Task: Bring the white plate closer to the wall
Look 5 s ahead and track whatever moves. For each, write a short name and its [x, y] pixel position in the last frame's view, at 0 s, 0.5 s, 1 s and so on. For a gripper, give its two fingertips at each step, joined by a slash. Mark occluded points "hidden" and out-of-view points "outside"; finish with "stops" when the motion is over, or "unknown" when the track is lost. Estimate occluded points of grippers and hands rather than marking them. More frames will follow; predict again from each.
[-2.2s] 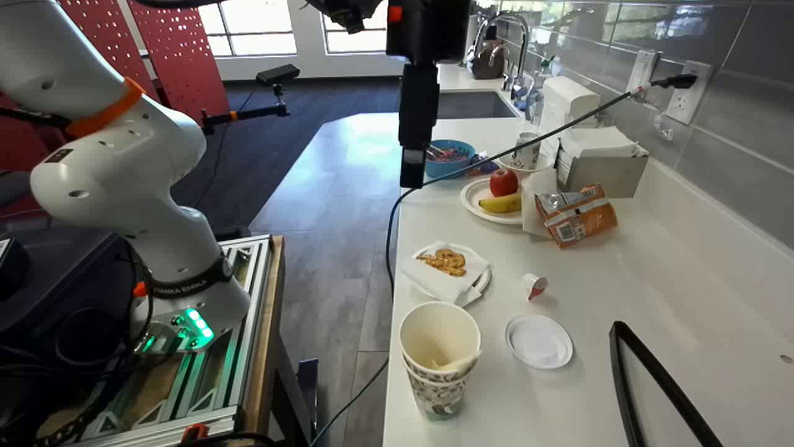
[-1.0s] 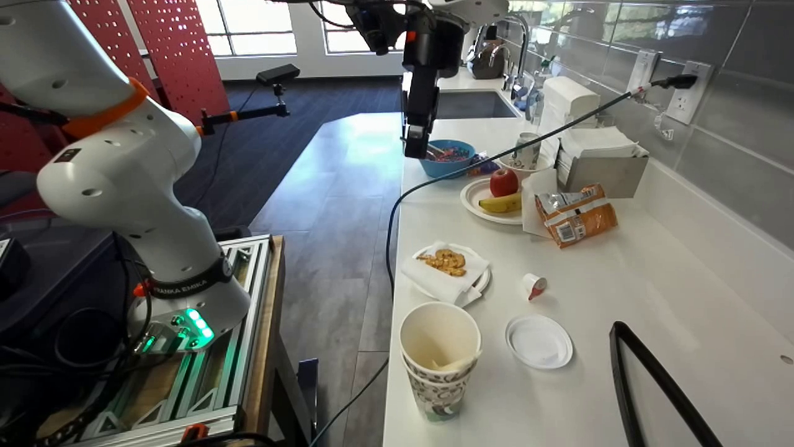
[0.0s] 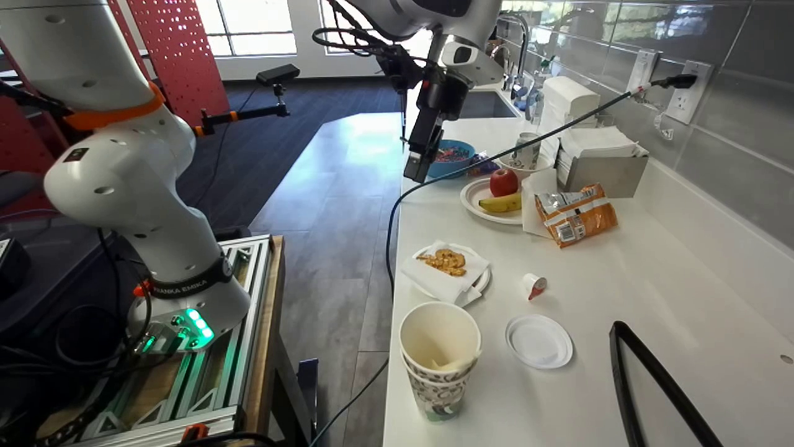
white plate with napkin and pretzels: [449, 272] [449, 272] [449, 272] [449, 272] [449, 272] [449, 272] [447, 271] [453, 267] [470, 260] [486, 253] [490, 250]
gripper: [411, 179]/[418, 183] [413, 199]/[427, 207] [431, 202]/[446, 213] [432, 204]/[447, 214] [444, 219]/[462, 227] [455, 241]/[471, 245] [463, 250]/[468, 252] [469, 252]/[469, 252] [479, 237]/[480, 237] [493, 224]/[493, 224] [495, 230]/[495, 231]

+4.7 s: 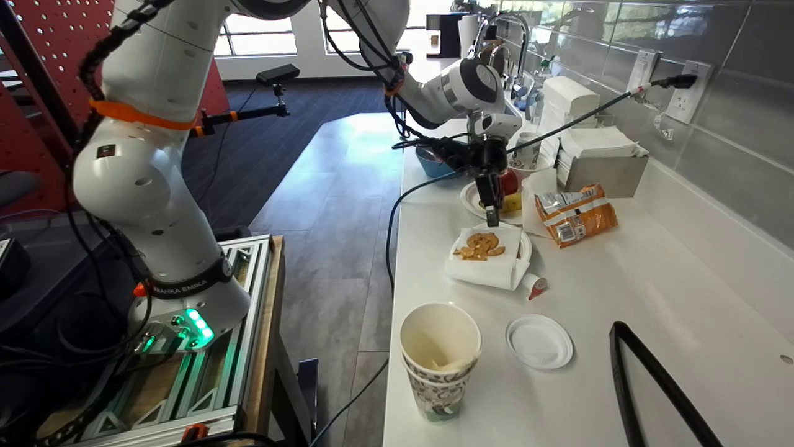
white plate with napkin and pretzels: [490, 253] [491, 246] [502, 235] [514, 227] [520, 226] [562, 212] [617, 208] [645, 227] [653, 260] [654, 281] [653, 288]
gripper: [495, 226]/[495, 226] [493, 228]/[493, 229] [494, 211]/[494, 211] [506, 204]/[506, 205] [506, 204]/[506, 205] [541, 191]/[541, 192] [587, 190]/[586, 191] [609, 208]/[608, 209] [615, 239]/[614, 240] [614, 255]/[613, 256] [622, 249]/[606, 262]

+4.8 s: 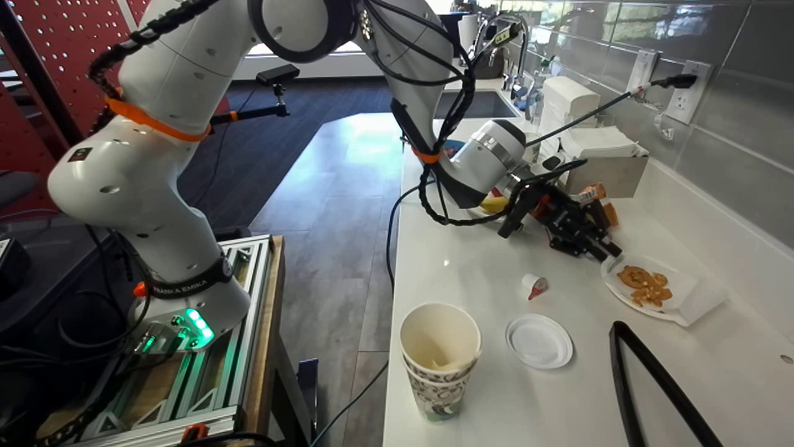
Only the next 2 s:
gripper: [619, 253]/[610, 260] [627, 236]/[600, 259] [600, 237]/[562, 257] [553, 236]/[517, 239] [496, 232]/[477, 219]

